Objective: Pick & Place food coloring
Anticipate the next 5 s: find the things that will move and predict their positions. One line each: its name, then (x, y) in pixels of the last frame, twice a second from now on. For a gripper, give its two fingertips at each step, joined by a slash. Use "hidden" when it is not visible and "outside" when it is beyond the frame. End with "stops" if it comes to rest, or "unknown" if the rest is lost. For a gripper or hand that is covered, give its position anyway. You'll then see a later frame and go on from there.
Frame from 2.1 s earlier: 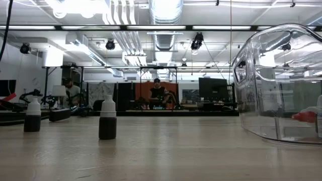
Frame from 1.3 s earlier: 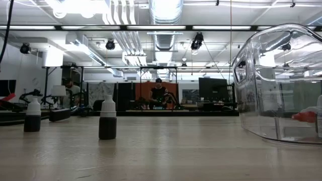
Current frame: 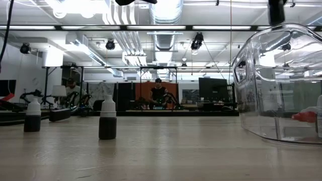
dark food coloring bottle with white cap: (276, 7) (293, 61) (301, 87) (304, 105) (304, 112) (305, 113) stops
left gripper: (166, 0)/(156, 3) (166, 0)/(157, 3) (166, 0)/(157, 3) (166, 0)/(157, 3) (166, 0)/(157, 4) (165, 0)/(155, 5) (160, 1)/(144, 14) (153, 10)/(134, 28) (160, 32)/(134, 50) (162, 38)/(137, 56) (148, 59)/(144, 65)
right gripper: (277, 4)/(273, 10) (295, 58)/(290, 64) (301, 86)/(297, 90) (303, 103)/(300, 106) (304, 104)/(299, 106) (302, 87)/(293, 86) (288, 38)/(283, 42) (279, 11)/(282, 3) outside outside outside

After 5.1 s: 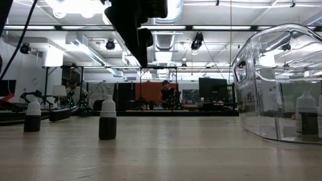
left gripper: (143, 65)/(146, 68) (120, 79)/(143, 93) (96, 107)/(136, 114) (80, 117)/(128, 120) (75, 120)/(129, 123) (78, 128)/(137, 129) (82, 135)/(137, 136) (87, 134)/(136, 136) (87, 135)/(134, 137) (89, 135)/(131, 137) (101, 135)/(127, 138)

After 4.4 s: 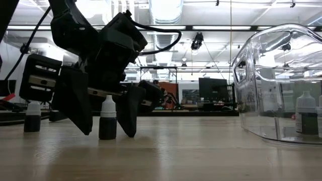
dark food coloring bottle with white cap: (108, 118) (113, 117) (117, 117) hidden hidden hidden hidden hidden hidden hidden hidden
left gripper: (87, 135)/(132, 137) (99, 135)/(128, 138) (108, 135)/(124, 138) outside outside outside outside outside outside outside (184, 3)/(188, 0)

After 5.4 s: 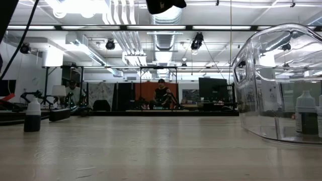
dark food coloring bottle with white cap: hidden (189, 1) (220, 2) (275, 86) (297, 120) stops
left gripper: (184, 7)/(189, 0) (180, 10)/(190, 0) outside (161, 11)/(174, 0) (146, 23)/(153, 16) (122, 44)/(119, 43) (98, 64)/(85, 71) (94, 70)/(77, 80) (105, 66)/(87, 78) (85, 81)/(62, 87) (67, 95)/(39, 99)
right gripper: outside outside outside (275, 13)/(279, 0) (269, 12)/(273, 0) (259, 12)/(262, 0) (249, 12)/(251, 0) (238, 11)/(237, 0) (225, 9)/(221, 0) stops

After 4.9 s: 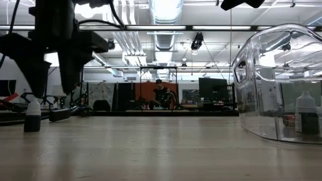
dark food coloring bottle with white cap: (33, 116) (33, 116) (33, 116) (33, 116) (33, 116) (33, 116) (44, 109) (71, 90) (98, 71) (135, 52) (182, 21)
left gripper: (67, 94)/(40, 98) (63, 100)/(34, 103) (60, 104)/(29, 105) (52, 122)/(19, 124) (44, 122)/(7, 125) (39, 126)/(13, 128) (48, 120)/(29, 122) (77, 99)/(60, 102) (106, 77)/(91, 81) (145, 56)/(130, 62) (191, 22)/(179, 28)
right gripper: (223, 10)/(220, 0) (223, 11)/(220, 0) (223, 13)/(220, 0) (218, 12)/(215, 0) (215, 8)/(212, 0) outside outside outside outside outside outside

